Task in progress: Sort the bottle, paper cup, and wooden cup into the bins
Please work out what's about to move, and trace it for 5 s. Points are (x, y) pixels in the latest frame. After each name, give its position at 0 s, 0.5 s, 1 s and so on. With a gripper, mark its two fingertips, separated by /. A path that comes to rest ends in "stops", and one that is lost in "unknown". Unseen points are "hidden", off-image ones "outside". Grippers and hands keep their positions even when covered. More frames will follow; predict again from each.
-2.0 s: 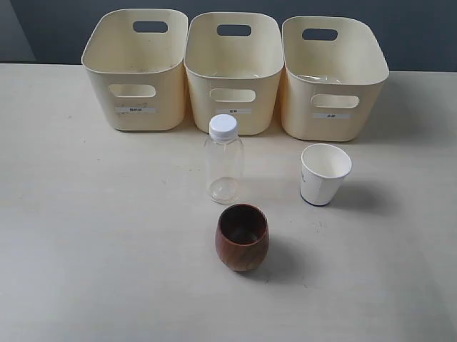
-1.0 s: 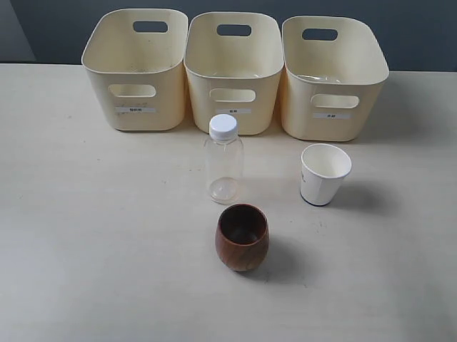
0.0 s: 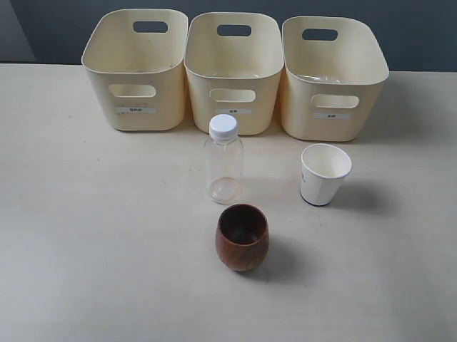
clear plastic bottle with white cap: (224, 160) (224, 160) (224, 160) (224, 160) (224, 160) (224, 160) (224, 160) (224, 160) (224, 160) (223, 161) (225, 145)
robot's right gripper: outside outside outside (231, 79)/(266, 55) (201, 116)/(239, 91) (206, 126)/(244, 103) (192, 129)/(231, 106) (195, 135)/(233, 113) (198, 134)/(231, 114) (203, 137)/(224, 122) (205, 129)/(227, 113)

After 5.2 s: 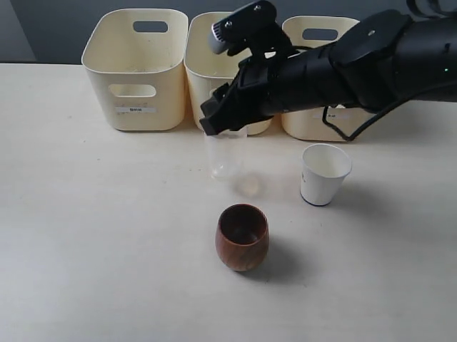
clear plastic bottle with white cap: (226, 134) (189, 71) (139, 4) (131, 9) (142, 32) (148, 48) (150, 53) (153, 55) (158, 56) hidden hidden
robot's right gripper: (204, 111)/(227, 95) (162, 32)/(191, 11) outside outside (116, 14)/outside (121, 27)/(146, 11) (120, 29)/(146, 14) (117, 29)/(156, 9) (117, 28)/(157, 8) (46, 10)/outside (123, 103)/(155, 61)

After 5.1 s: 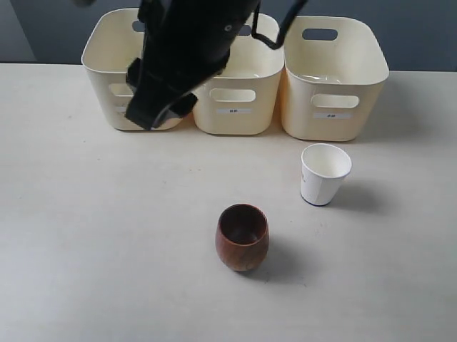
white paper cup: (324, 175) (324, 175) (324, 175) (324, 175) (324, 175) (325, 175) (328, 163) (322, 110) (273, 17) (265, 34) (258, 51)
robot's right gripper: (146, 120)/(171, 81) (280, 164)/(299, 125) (288, 173)/(309, 137) (303, 169)/(324, 136) (297, 184)/(315, 152) (297, 192)/(314, 161) (305, 183)/(307, 180) (313, 121)/(313, 120) (255, 14)/(255, 13) (220, 29)/(221, 29) (241, 53)/(242, 53)

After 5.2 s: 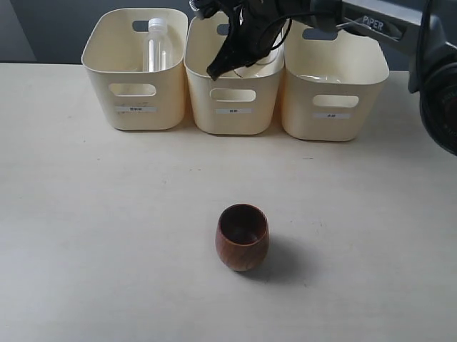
white paper cup: (255, 58) (247, 76) (239, 88) (239, 88) (239, 88) (239, 88) (239, 88) hidden hidden (239, 88) (239, 88)
brown wooden cup: (242, 237) (242, 237) (242, 237) (242, 237) (242, 237) (242, 237) (242, 237) (244, 238) (245, 238) hidden (343, 31)
robot's right gripper: (243, 59)/(243, 59) (237, 74)/(251, 60) (237, 65)/(256, 48) (195, 70)/(215, 49) (188, 175)/(211, 144) (201, 229)/(225, 198) (214, 262)/(238, 230) (221, 272)/(245, 240) (248, 264)/(251, 259) (305, 117)/(308, 111) (323, 39)/(328, 36)

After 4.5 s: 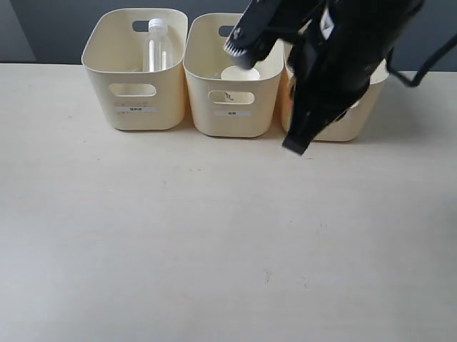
brown wooden cup: hidden (343, 31) (342, 51) (341, 72) (336, 83) stops
robot's right gripper: (305, 117)/(308, 111) (323, 39)/(328, 36) (320, 55)/(324, 55) (324, 77)/(328, 77) (322, 78)/(330, 77) (314, 72)/(334, 69) (309, 35)/(321, 32) outside (423, 6)/(442, 0) outside outside

